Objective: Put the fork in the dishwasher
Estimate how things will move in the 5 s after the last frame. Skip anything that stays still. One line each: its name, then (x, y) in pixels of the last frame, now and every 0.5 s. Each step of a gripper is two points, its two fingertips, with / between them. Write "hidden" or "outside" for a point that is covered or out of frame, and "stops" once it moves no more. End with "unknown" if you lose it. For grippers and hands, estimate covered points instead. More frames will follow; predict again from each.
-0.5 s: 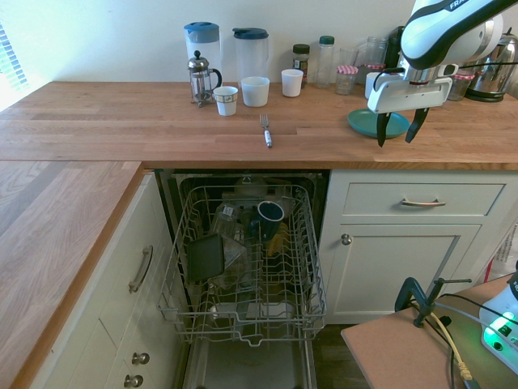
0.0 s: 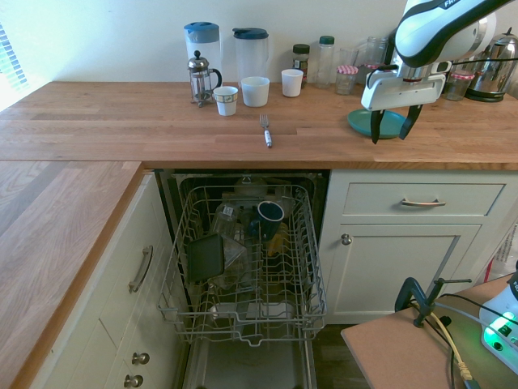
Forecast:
white-handled fork: (266, 130) (266, 130) (266, 130) (266, 130) (266, 130) (266, 130) (266, 130) (266, 130) (268, 126) (271, 119) (274, 113)
robot gripper: (375, 143)/(401, 139) (336, 134)/(362, 130) (297, 124)/(323, 122) (269, 123)/(295, 122) (261, 127)/(287, 126) (259, 129)/(285, 128) (255, 133)/(282, 131) (257, 134)/(276, 133) (261, 128)/(275, 128) (266, 120)/(275, 120) (271, 112)/(276, 112)

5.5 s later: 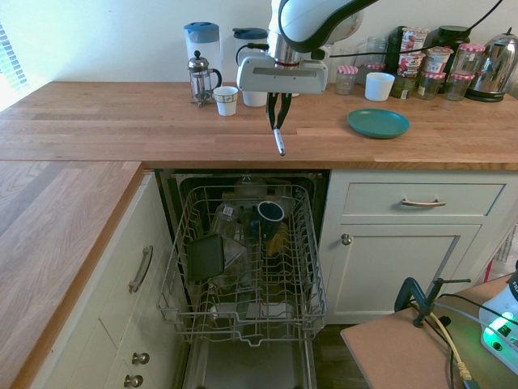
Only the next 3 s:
white-handled fork: (277, 132) (272, 165) (276, 223) (282, 253) (280, 272) (275, 276) (269, 281)
robot gripper: (274, 130)/(278, 130) (269, 163)/(274, 163) (273, 218)/(278, 218) (278, 248)/(284, 248) (278, 260)/(288, 260) (276, 248)/(294, 249) (273, 236)/(301, 238)

